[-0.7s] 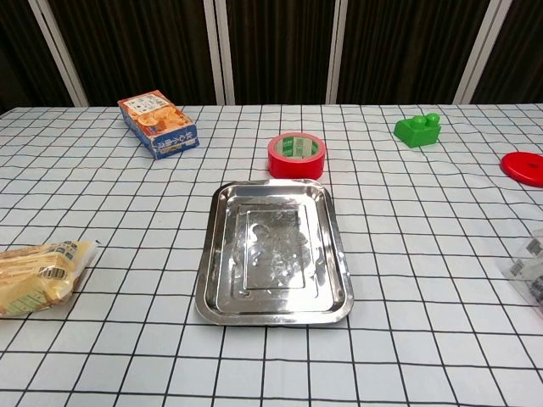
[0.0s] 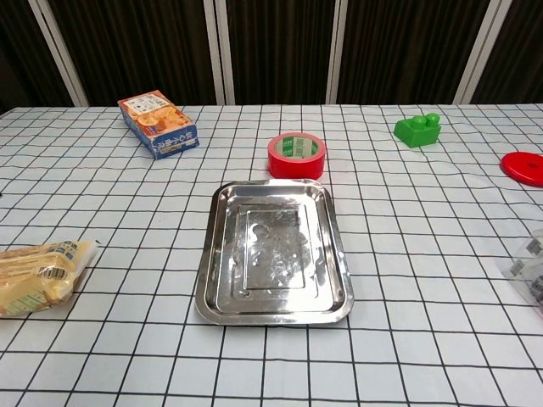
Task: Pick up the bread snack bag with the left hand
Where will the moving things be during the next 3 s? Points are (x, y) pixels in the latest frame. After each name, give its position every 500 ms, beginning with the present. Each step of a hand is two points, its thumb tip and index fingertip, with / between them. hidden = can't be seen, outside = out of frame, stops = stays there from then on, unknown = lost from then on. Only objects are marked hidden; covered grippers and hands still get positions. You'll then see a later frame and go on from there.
yellow bread snack bag: (36, 278) (36, 278) (30, 271) (78, 201) (225, 183) (275, 212) (275, 212)
left robot hand: outside (4, 311)/(64, 215) (19, 292)/(49, 237) (81, 218)/(105, 164) (225, 200)/(243, 149) (274, 233)/(303, 162) (266, 237)/(312, 143)

